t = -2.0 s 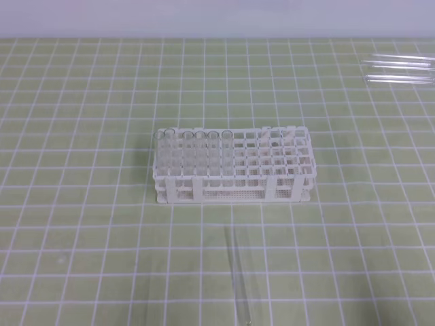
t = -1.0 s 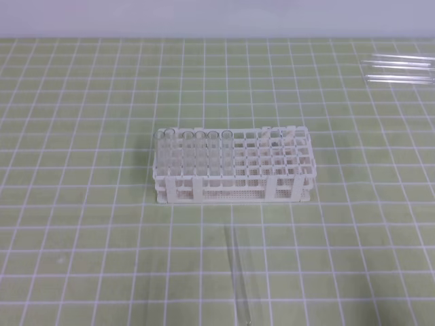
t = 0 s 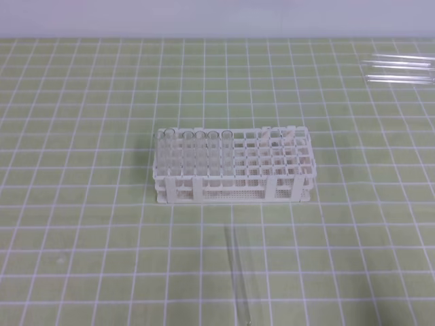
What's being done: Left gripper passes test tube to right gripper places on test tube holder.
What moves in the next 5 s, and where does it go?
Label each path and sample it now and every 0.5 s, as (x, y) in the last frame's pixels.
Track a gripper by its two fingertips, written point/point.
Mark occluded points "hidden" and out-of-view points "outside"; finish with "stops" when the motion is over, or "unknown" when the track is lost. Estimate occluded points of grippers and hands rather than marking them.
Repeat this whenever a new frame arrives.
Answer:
left gripper: outside outside outside (68, 217)/(68, 231) (160, 237)/(152, 245) (237, 289)/(216, 290) (257, 303)/(225, 304) (265, 315)/(228, 309) (262, 317)/(225, 313) (254, 318)/(224, 315) (248, 320)/(229, 318)

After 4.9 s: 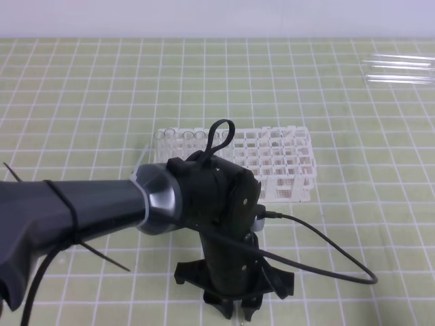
clear glass test tube: (236, 276) (235, 273) (235, 241) (253, 225) (253, 241) (264, 247) (268, 246) (269, 249) (287, 255) (312, 261) (322, 264)
left gripper: (248, 320)/(229, 318) (245, 319)/(230, 316) (242, 289)/(226, 286) (230, 266)/(237, 276) (225, 272)/(236, 286) (236, 274)/(248, 291) (241, 273)/(253, 291) (242, 276)/(253, 294) (261, 283)/(272, 300) (287, 290)/(298, 308) (297, 293)/(308, 311)
right gripper: outside outside outside outside outside outside outside outside outside (390, 248)/(402, 232) (357, 239)/(372, 215)

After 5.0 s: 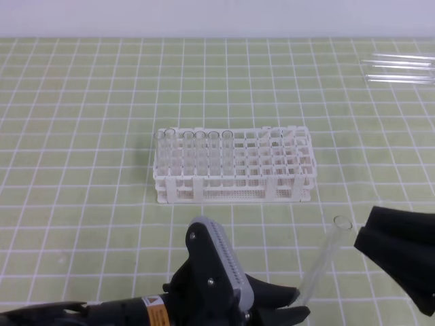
clear glass test tube: (322, 264) (334, 263) (341, 262) (343, 262) (344, 263) (344, 263) (345, 264) (345, 261) (345, 254) (345, 252) (350, 238)
left gripper: (297, 293)/(308, 311) (313, 294)/(324, 313) (322, 295)/(333, 314) (325, 295)/(336, 314) (326, 295)/(337, 314) (326, 295)/(338, 315) (326, 295)/(338, 315) (328, 293)/(340, 313) (331, 287)/(342, 307) (331, 285)/(343, 306) (307, 249)/(332, 286)
right gripper: (357, 239)/(372, 215) (349, 250)/(368, 215) (346, 254)/(366, 215) (345, 256)/(366, 215) (345, 259)/(365, 217) (337, 257)/(353, 214) (329, 241)/(338, 208) (327, 237)/(334, 207) (327, 235)/(334, 210) (328, 235)/(334, 211) (332, 215)/(340, 193)

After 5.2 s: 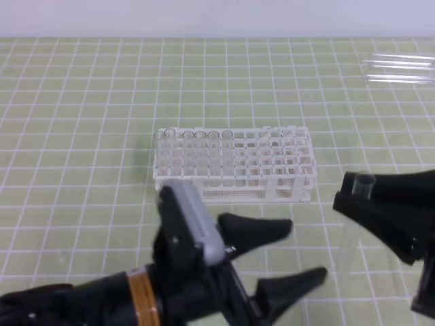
clear glass test tube: (353, 230) (365, 170) (338, 174) (338, 168) (344, 160) (350, 151) (336, 140) (308, 126) (280, 113) (262, 116) (245, 124)
left gripper: (291, 225)/(326, 273) (198, 214)/(203, 223) (110, 244)/(116, 254) (61, 253)/(69, 264) stops
right gripper: (335, 202)/(345, 181) (343, 148)/(355, 126) (319, 153)/(327, 133) (318, 148)/(326, 128) (323, 138)/(332, 119) (328, 128)/(339, 109) (316, 112)/(329, 97) (292, 93)/(308, 83) (268, 74)/(288, 69) (249, 77)/(268, 73) (232, 86)/(249, 81)

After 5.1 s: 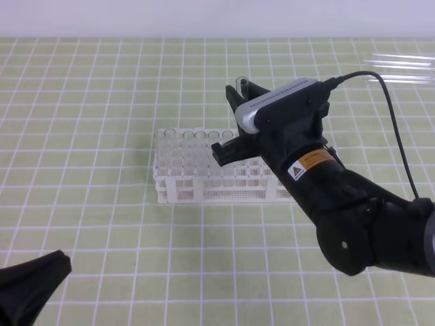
clear glass test tube: (242, 126) (239, 138) (238, 141) (239, 143) hidden hidden hidden (245, 163) stops
right gripper: (229, 88)/(245, 83) (226, 101)/(241, 95) (225, 105)/(240, 99) (226, 107)/(241, 101) (227, 109)/(242, 102) (243, 95)/(258, 88) (270, 72)/(283, 65) (296, 48)/(308, 43) outside outside outside

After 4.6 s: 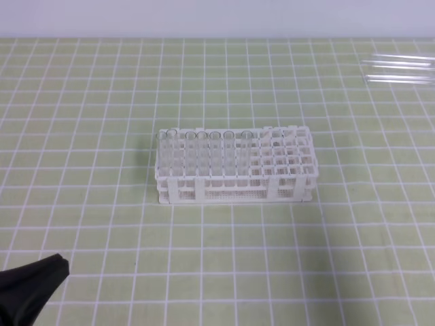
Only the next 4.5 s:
left gripper: (59, 257)/(67, 266) (59, 257)/(67, 266) (59, 257)/(67, 266) (59, 257)/(67, 266) (59, 258)/(68, 268) (28, 234)/(40, 244) outside outside outside outside

